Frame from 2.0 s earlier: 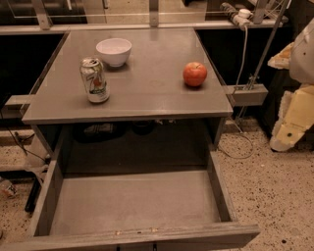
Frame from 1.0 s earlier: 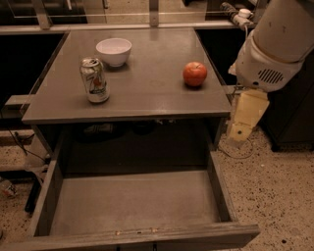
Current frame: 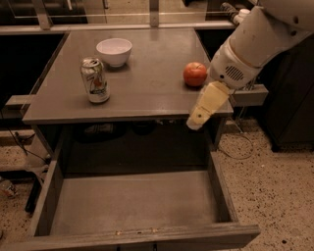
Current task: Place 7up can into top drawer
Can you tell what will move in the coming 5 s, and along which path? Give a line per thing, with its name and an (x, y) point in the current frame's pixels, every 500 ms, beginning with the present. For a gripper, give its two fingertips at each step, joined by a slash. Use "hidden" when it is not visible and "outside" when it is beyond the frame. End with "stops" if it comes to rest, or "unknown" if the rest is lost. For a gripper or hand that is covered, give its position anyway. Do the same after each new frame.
robot gripper: (192, 126)/(208, 72) (181, 119)/(198, 70) (171, 119)/(188, 72) (147, 112)/(165, 62) (132, 109)/(151, 62) (120, 109)/(138, 64) (103, 110)/(118, 65) (88, 102)/(101, 62) (81, 96)/(92, 64) (79, 91)/(89, 67) (82, 90)/(92, 67)

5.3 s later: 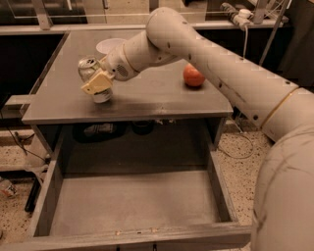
7up can: (95, 80) (106, 87) (117, 104) (122, 105) (129, 118) (140, 150) (144, 163) (139, 171) (139, 170) (143, 162) (150, 150)
robot gripper: (84, 90)/(94, 67) (92, 98)/(104, 73) (102, 116)/(115, 88) (106, 116)/(120, 89) (112, 127)/(128, 102) (123, 158)/(141, 137) (127, 169)/(146, 150) (123, 176)/(142, 159) (123, 173)/(146, 159) (127, 162)/(154, 152) (134, 148)/(163, 142)

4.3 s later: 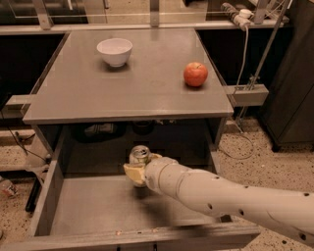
7up can: (140, 166) (147, 154) (152, 152) (154, 155) (153, 157) (153, 158) (153, 162) (152, 165) stops
robot gripper: (125, 167)/(151, 155) (132, 152)/(160, 145) (137, 149)/(165, 145) (139, 151)/(167, 148) (138, 153)/(167, 150) (138, 154)/(167, 150) (138, 158)/(167, 153) (138, 163)/(166, 157) (138, 165)/(166, 159) stops

